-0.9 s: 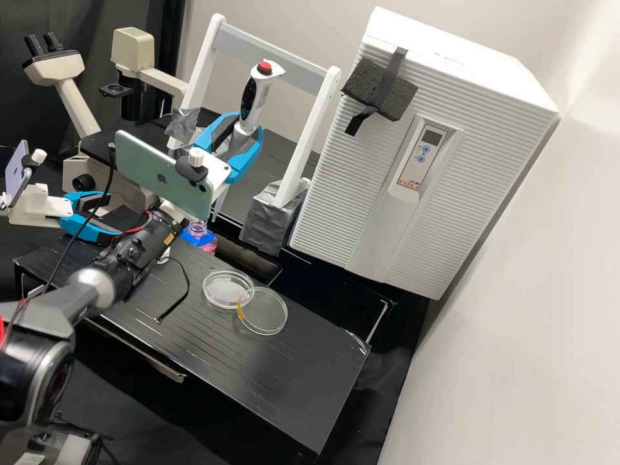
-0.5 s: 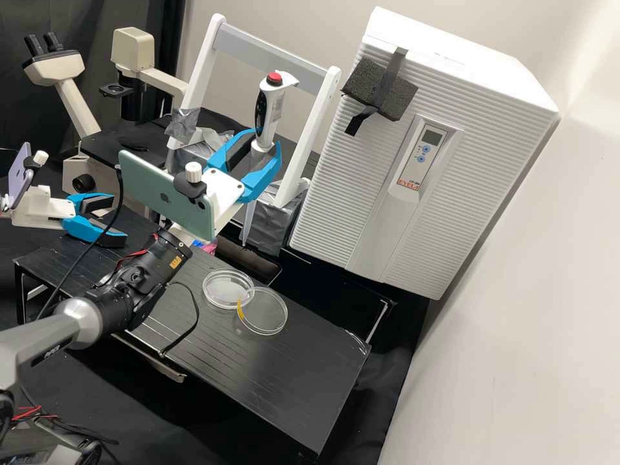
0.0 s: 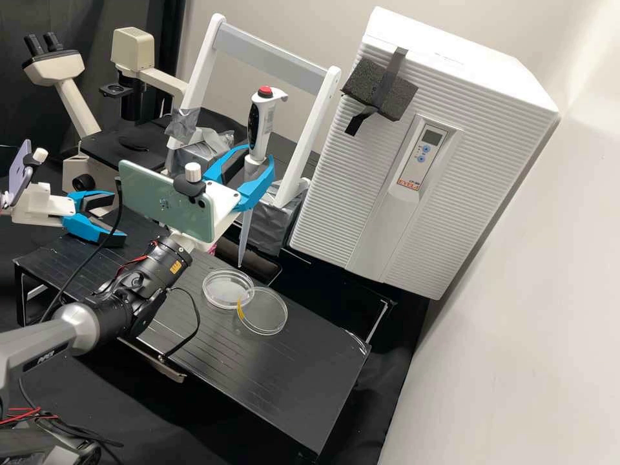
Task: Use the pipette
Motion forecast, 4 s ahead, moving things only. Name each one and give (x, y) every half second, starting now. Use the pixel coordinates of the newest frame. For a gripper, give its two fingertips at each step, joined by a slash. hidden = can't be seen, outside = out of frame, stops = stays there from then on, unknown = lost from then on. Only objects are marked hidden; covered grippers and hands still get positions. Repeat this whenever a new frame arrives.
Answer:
white pipette with red button: (255, 167) (253, 143) (244, 90) (240, 77) (245, 88) (245, 98) (241, 104) stops
robot's left gripper: (109, 234)/(102, 197) (107, 188)/(97, 154) (108, 148)/(100, 115) (102, 127)/(90, 94) (97, 89)/(84, 55) (97, 83)/(84, 48) (97, 83)/(84, 48) (97, 86)/(84, 55) (89, 109)/(40, 76)
robot's right gripper: (270, 163)/(250, 154) (269, 158)/(249, 149) (260, 77)/(238, 69) (260, 73)/(239, 66) (270, 78)/(251, 69) (264, 88)/(245, 80) (278, 102)/(222, 79) (284, 111)/(214, 81) (296, 140)/(225, 103)

